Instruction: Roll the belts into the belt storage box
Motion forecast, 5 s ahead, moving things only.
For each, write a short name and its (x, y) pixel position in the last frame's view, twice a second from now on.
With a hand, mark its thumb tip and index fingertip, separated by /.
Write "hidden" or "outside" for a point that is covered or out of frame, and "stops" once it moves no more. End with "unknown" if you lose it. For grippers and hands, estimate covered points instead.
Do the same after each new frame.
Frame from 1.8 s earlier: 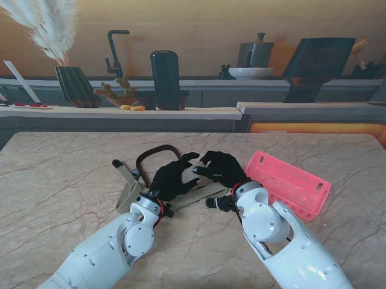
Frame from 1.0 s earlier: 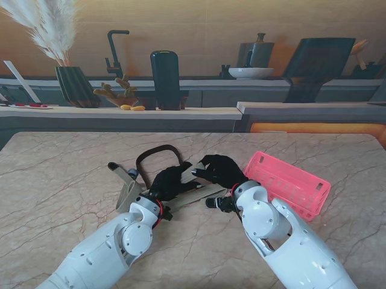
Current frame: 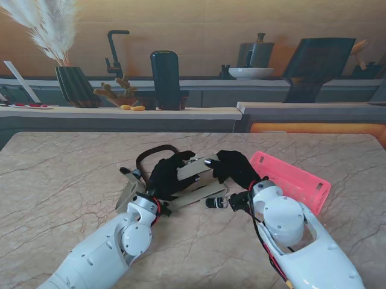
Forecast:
khaki woven belt: (184, 173) (181, 174) (178, 175) (177, 175) (176, 175) (176, 173) (179, 173) (181, 173) (182, 173) (185, 171) (195, 168)
left hand: (199, 178)/(195, 154) (199, 177)/(195, 150) (199, 176)/(195, 146) (199, 175)/(194, 142) (199, 175)/(194, 149) (198, 173)/(193, 156) (199, 173)/(193, 160) (199, 175)/(193, 161) (197, 176)/(194, 159) (198, 176)/(195, 158) (200, 177)/(196, 151)
right hand: (205, 161)/(216, 155) (199, 161)/(207, 161) (192, 160)/(199, 168) (187, 162)/(192, 172) (185, 164)/(186, 177) (191, 169)/(190, 177) (198, 178)/(199, 170) (191, 182)/(196, 164) (178, 179)/(188, 159) (182, 173)/(192, 156) (200, 162)/(213, 152)

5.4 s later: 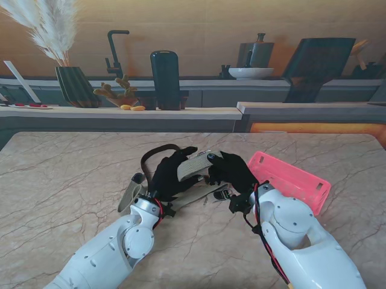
khaki woven belt: (198, 167) (189, 169) (182, 173) (180, 175) (182, 174) (184, 172) (186, 171) (186, 172) (187, 173) (190, 173) (194, 171)
left hand: (201, 178)/(197, 149) (200, 177)/(194, 144) (198, 176)/(191, 142) (197, 178)/(192, 159) (197, 177)/(193, 162) (198, 176)/(195, 160) (198, 177)/(195, 159) (198, 179)/(194, 159) (198, 180)/(194, 159) (199, 180)/(196, 157) (200, 179)/(197, 153)
right hand: (209, 156)/(215, 157) (199, 156)/(202, 168) (188, 163)/(191, 175) (188, 169)/(187, 188) (188, 173)/(189, 182) (189, 176)/(193, 171) (187, 177)/(194, 163) (181, 176)/(191, 161) (179, 175)/(190, 160) (184, 173)/(196, 160) (194, 166)/(206, 157)

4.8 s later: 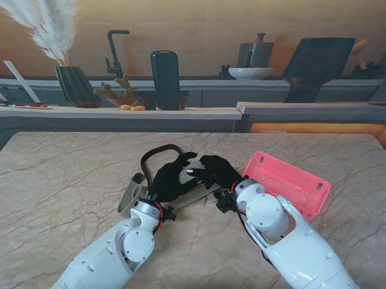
khaki woven belt: (192, 172) (196, 169) (194, 168) (190, 168) (190, 168) (188, 169) (183, 171) (177, 171) (176, 168) (174, 161) (175, 158)
left hand: (200, 179)/(197, 155) (200, 179)/(196, 150) (201, 178)/(195, 145) (199, 176)/(191, 142) (198, 175)/(189, 141) (198, 175)/(190, 142) (196, 174)/(190, 142) (194, 172)/(189, 154) (192, 167)/(187, 158) (186, 155)/(181, 146) (185, 149)/(181, 141)
right hand: (187, 172)/(200, 160) (202, 161)/(213, 156) (205, 158)/(210, 164) (203, 156)/(204, 169) (203, 158)/(203, 170) (201, 157)/(202, 171) (190, 161)/(193, 174) (186, 166)/(185, 179) (191, 174)/(190, 170) (189, 184)/(191, 157) (186, 183)/(191, 147)

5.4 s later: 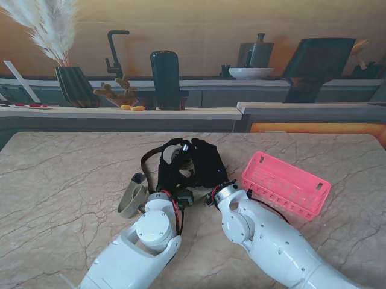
khaki woven belt: (178, 158) (180, 158) (187, 157) (217, 155) (256, 155) (273, 165) (275, 167) (272, 170) (270, 172) (268, 174) (267, 176)
left hand: (186, 146)/(183, 140) (189, 148)/(185, 142) (193, 147)/(189, 140) (193, 152)/(187, 138) (184, 154)/(177, 136) (180, 154)/(172, 137) stops
right hand: (183, 181)/(192, 140) (185, 175)/(189, 144) (188, 171)/(195, 144) (215, 167)/(222, 142) (253, 167)/(261, 143) (269, 177)/(280, 156) (269, 178)/(283, 159) (264, 181)/(280, 162) (261, 182)/(278, 166) (259, 182)/(275, 170) (257, 182)/(274, 170)

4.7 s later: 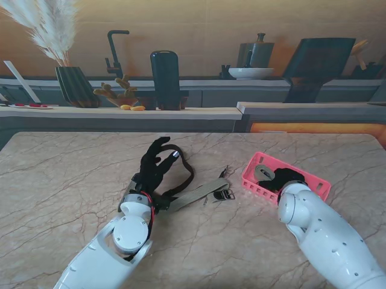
right hand: (258, 182)/(274, 171) (256, 181)/(274, 169) (255, 177)/(274, 167) (254, 173)/(271, 163) (246, 178)/(252, 166) (233, 191)/(224, 175) (224, 195)/(213, 181) (224, 202)/(213, 189) (224, 205)/(214, 193) (220, 198)/(213, 187) (215, 189)/(212, 179)

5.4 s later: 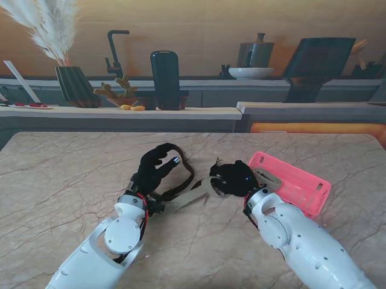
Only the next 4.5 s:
khaki woven belt: (171, 197) (166, 194) (163, 191) (159, 190) stops
left hand: (179, 159)/(174, 146) (184, 166)/(181, 148) (190, 174)/(187, 149) (194, 177)/(191, 148) (195, 171)/(191, 151) (194, 168)/(192, 160) (190, 166)/(185, 160) (186, 166)/(180, 160) (188, 167)/(182, 161) (190, 169)/(186, 162)
right hand: (212, 181)/(210, 173) (206, 169)/(204, 163) (199, 162)/(197, 157) (190, 161)/(189, 153) (185, 167)/(182, 155) (192, 177)/(185, 157) (186, 186)/(182, 155) (180, 181)/(177, 157) (183, 180)/(182, 161) (187, 182)/(190, 165)

